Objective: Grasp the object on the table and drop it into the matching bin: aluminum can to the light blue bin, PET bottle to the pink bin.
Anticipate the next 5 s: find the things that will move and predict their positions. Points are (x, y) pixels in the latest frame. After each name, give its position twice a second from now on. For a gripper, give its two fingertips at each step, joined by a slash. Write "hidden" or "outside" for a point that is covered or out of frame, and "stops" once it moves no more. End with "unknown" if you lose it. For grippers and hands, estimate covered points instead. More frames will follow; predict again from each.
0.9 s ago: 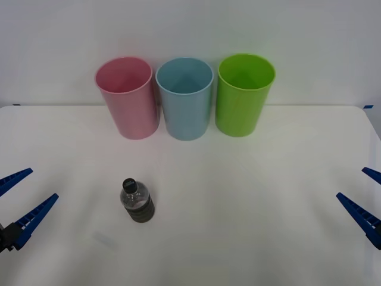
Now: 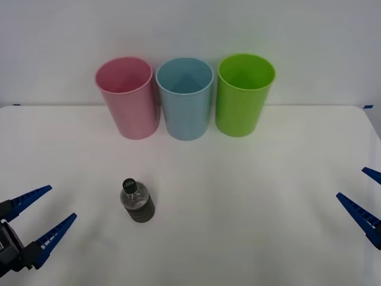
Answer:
PET bottle with black cap: (138, 202) (138, 202) (138, 202) (138, 202) (138, 202) (138, 202) (137, 202) (134, 202) (131, 203) (103, 178) (77, 150)
left gripper: (51, 187)/(76, 214) (70, 204)/(94, 236) (90, 203)/(113, 232) (107, 198)/(131, 227) (119, 193)/(142, 222) (129, 187)/(151, 215) (136, 185)/(158, 213) (134, 188)/(152, 208) (133, 192)/(146, 204) (108, 170)/(121, 179) (86, 144)/(97, 150)

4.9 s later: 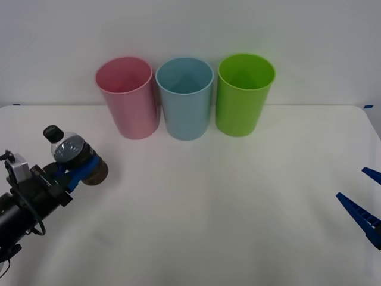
PET bottle with black cap: (79, 157) (69, 104) (72, 58) (96, 37) (102, 25) (109, 36) (119, 69) (127, 97) (131, 102) stops
left gripper: (87, 151)/(98, 157) (79, 99)/(91, 104) (82, 54)/(94, 57) (101, 34)/(113, 38) (107, 24)/(119, 28) (108, 24)/(124, 28) (102, 25)/(127, 31) (92, 33)/(124, 40) (65, 64)/(94, 74) (44, 99)/(69, 114) (29, 136)/(52, 158)

